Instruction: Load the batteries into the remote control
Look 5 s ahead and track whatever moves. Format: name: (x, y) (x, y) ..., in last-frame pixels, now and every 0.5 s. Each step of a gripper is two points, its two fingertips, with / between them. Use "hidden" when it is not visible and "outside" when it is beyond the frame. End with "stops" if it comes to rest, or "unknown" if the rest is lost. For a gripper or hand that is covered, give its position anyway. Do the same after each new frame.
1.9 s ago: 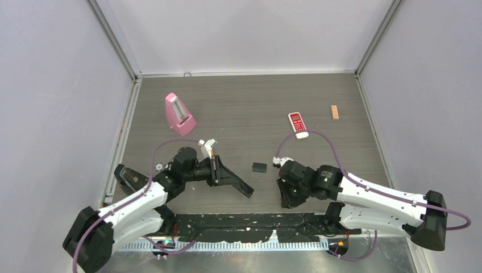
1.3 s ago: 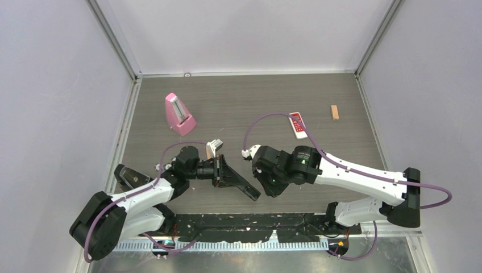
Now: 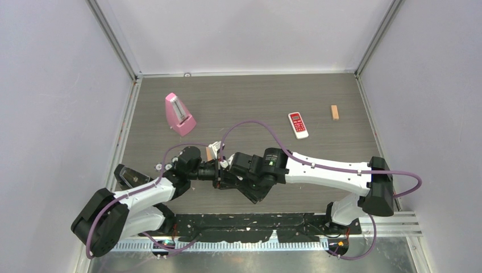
black remote control: (241, 183) (241, 183) (241, 183) (240, 182) (233, 175) (227, 167) (226, 165) (223, 160) (219, 158) (216, 156) (214, 155)
red-orange battery: hidden hidden hidden (262, 182) (264, 165) hidden (286, 175) (285, 172) (285, 173) hidden hidden
robot's left gripper: (243, 185)/(244, 184) (243, 185)/(244, 184) (243, 185)/(244, 184) (241, 183)/(242, 182) (235, 175)/(236, 174) (226, 166)/(228, 165) (226, 164)/(228, 163) (223, 158)/(224, 158) (220, 158)/(222, 157) (216, 154)/(217, 153) (215, 153)/(217, 153)
robot's right gripper: (257, 198)/(258, 196) (257, 198)/(259, 195) (256, 196)/(257, 195) (263, 184)/(264, 183) (264, 168)/(266, 167) (292, 176)/(293, 177) (283, 168)/(292, 176) (288, 161)/(296, 164) (285, 158)/(292, 152) (288, 173)/(290, 165) (285, 170)/(285, 167)

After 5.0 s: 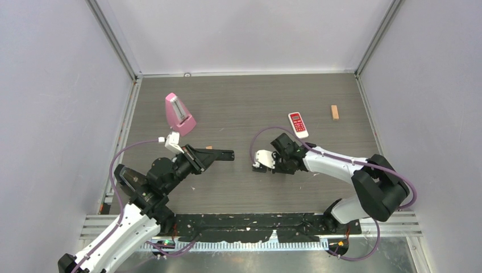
black remote control: (214, 155) (214, 156) (226, 164) (236, 169) (243, 172) (246, 175) stops
robot's left gripper: (215, 153)/(217, 153) (215, 155)/(217, 154) (225, 161)/(226, 161) (242, 172)/(243, 171) (249, 173)/(250, 172) (250, 176)/(251, 174) stops
robot's right gripper: (285, 169)/(285, 167) (282, 169)/(282, 167) (273, 153)/(274, 151) (267, 176)/(268, 175) (264, 186)/(266, 184) (268, 184)/(269, 182) (267, 187)/(268, 185) (266, 187)/(268, 185) (265, 187)/(267, 184) (264, 187)/(268, 181) (261, 182)/(267, 175)

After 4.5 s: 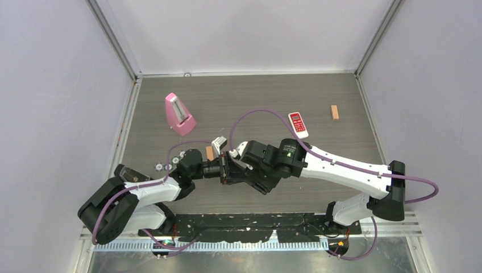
robot's right gripper: (264, 187)/(268, 181) (261, 182)/(267, 175) (260, 185)/(266, 178) (261, 182)/(263, 179) (262, 179)/(262, 179) (262, 178)/(269, 171) (259, 184)/(267, 175) (261, 181)/(265, 177) (262, 179)/(264, 177) stops

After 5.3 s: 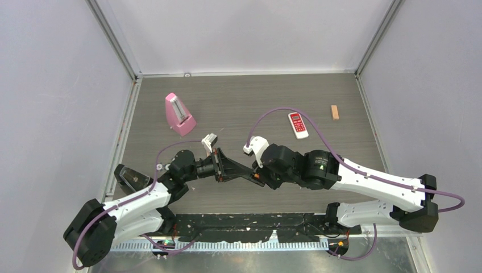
red-orange battery: (258, 177) (258, 177) (258, 177) (258, 177) (258, 177) (259, 180) (259, 182) (256, 176) (253, 170) stops
robot's left gripper: (246, 172)/(247, 171) (246, 172)/(247, 171) (246, 172)/(246, 171) (246, 172)/(247, 171) (247, 173)/(248, 171) (247, 174)/(248, 172) (247, 177)/(247, 175) (242, 171)/(242, 169) (239, 167)/(238, 165) stops
robot's right gripper: (262, 177)/(263, 175) (264, 177)/(265, 175) (264, 177)/(265, 175) (262, 177)/(263, 175) (261, 177)/(263, 174) (260, 179)/(267, 169) (262, 171)/(279, 162) (263, 168)/(273, 170) (258, 164)/(262, 168) (254, 167)/(256, 170) (251, 168)/(253, 170)

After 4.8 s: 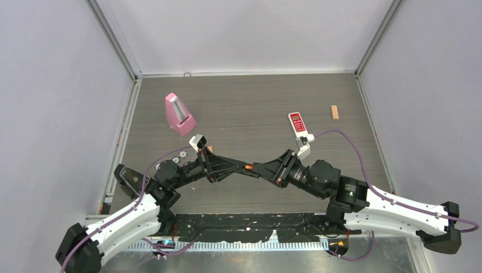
black remote control: (237, 167) (237, 168) (236, 171) (221, 167) (184, 159) (153, 156) (150, 158) (147, 161) (147, 162) (154, 164) (177, 169)
red-orange battery: (251, 167) (250, 170) (251, 174) (235, 170) (198, 160) (167, 154) (164, 155) (161, 158) (160, 159) (169, 161) (191, 170)
robot's left gripper: (238, 166)/(237, 164) (238, 166)/(237, 164) (238, 168)/(238, 166) (227, 170)/(229, 169) (184, 152)/(188, 151) (157, 154)/(160, 153) (154, 156)/(158, 155) (151, 160)/(154, 159) (150, 161)/(154, 160) (158, 163)/(162, 162) (205, 174)/(207, 176)
robot's right gripper: (252, 168)/(254, 170) (251, 168)/(252, 169) (252, 168)/(256, 173) (271, 163)/(279, 166) (253, 156)/(264, 156) (202, 164)/(215, 163) (201, 167)/(212, 168) (198, 165)/(208, 167) (203, 164)/(208, 164) (220, 168)/(221, 167) (259, 164)/(260, 163)

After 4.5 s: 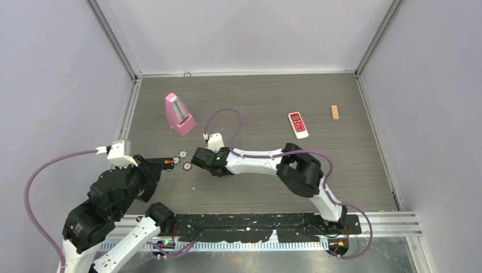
black remote control: (154, 164) (178, 169) (201, 174) (220, 178) (212, 169) (204, 161) (198, 158) (191, 155) (187, 154) stops
red-orange battery: (169, 161) (191, 170) (213, 178) (232, 185) (226, 174) (219, 163) (213, 158) (206, 154) (201, 152) stops
robot's left gripper: (158, 163)/(162, 162) (205, 174)/(208, 176) (220, 181)/(221, 184) (221, 178)/(222, 180) (220, 172)/(221, 175) (214, 164)/(216, 166) (193, 152)/(196, 154) (192, 152)/(195, 153) stops
robot's right gripper: (221, 168)/(222, 167) (260, 164)/(261, 163) (282, 168)/(283, 168) (279, 167)/(286, 168) (284, 158)/(295, 158) (290, 149)/(295, 139) (289, 167)/(289, 157) (286, 168)/(285, 159) (283, 170)/(281, 161) (286, 162)/(285, 151) (285, 170)/(284, 160)

